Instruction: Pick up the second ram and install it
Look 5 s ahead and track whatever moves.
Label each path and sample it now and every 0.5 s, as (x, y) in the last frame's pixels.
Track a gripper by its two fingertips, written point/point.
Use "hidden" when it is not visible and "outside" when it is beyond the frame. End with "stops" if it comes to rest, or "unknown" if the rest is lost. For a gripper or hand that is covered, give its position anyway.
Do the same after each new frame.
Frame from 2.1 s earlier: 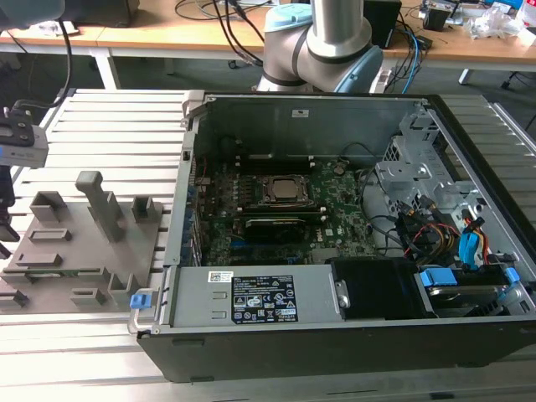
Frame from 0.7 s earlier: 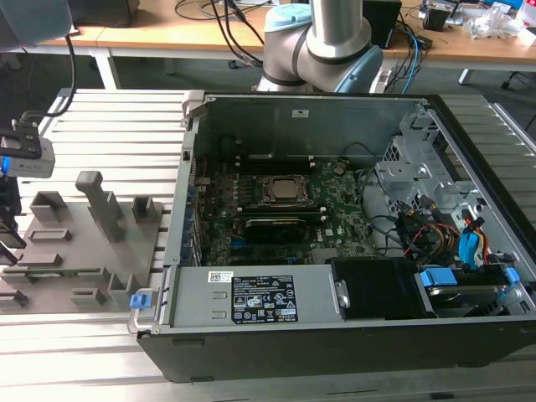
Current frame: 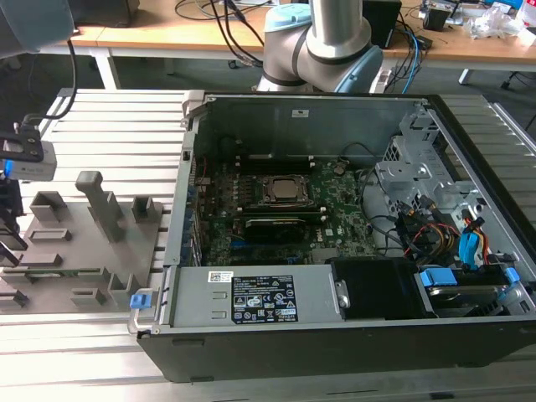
black robot gripper: (26, 247)/(18, 265) (28, 249)/(19, 266) (29, 250)/(20, 268) (31, 252)/(22, 270) (33, 254)/(25, 272) (35, 256)/(27, 274) (39, 261)/(33, 279) (44, 261)/(38, 277) (53, 263)/(46, 276) (60, 264)/(55, 275) (61, 265)/(56, 275)

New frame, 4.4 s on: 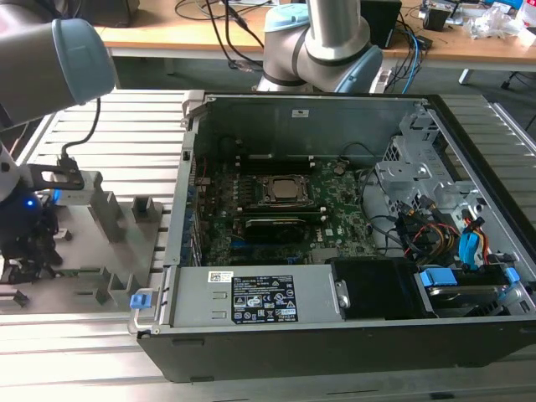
green RAM stick: (53, 274) (53, 273) (54, 273) (54, 272) (54, 272) (54, 271) (54, 271) (52, 268) (50, 266) (49, 264) (48, 263)

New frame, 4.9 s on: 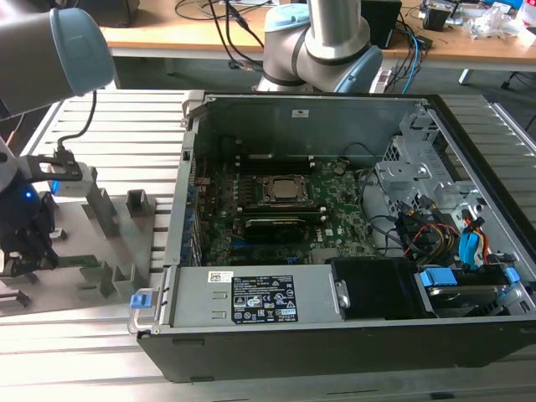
green RAM stick: (48, 263) (47, 261) (45, 260) (44, 258) (42, 255) (40, 252) (38, 250) (36, 247) (34, 244) (32, 240) (28, 236)
black robot gripper: (56, 260)/(54, 266) (55, 259)/(52, 265) (54, 257)/(51, 263) (52, 255)/(50, 261) (51, 253)/(48, 259) (48, 250)/(46, 256) (46, 247)/(44, 253) (44, 244)/(41, 250) (42, 241)/(39, 247) (39, 237)/(36, 243) (35, 233)/(33, 239)

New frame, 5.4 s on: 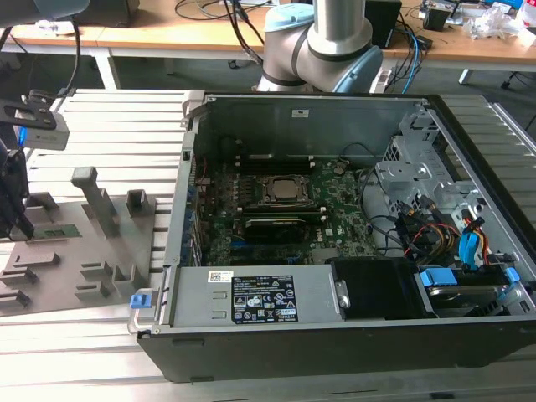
green RAM stick: (26, 233) (23, 229) (20, 225) (18, 222) (15, 219) (13, 215) (10, 212) (8, 209) (4, 205) (2, 201) (1, 197)
black robot gripper: (33, 229)/(30, 235) (29, 226)/(27, 232) (26, 222)/(23, 228) (23, 219)/(21, 224) (21, 215)/(18, 221) (18, 212)/(15, 218) (15, 209)/(12, 214) (12, 204)/(8, 211) (8, 200)/(5, 207) (5, 197)/(2, 203) outside

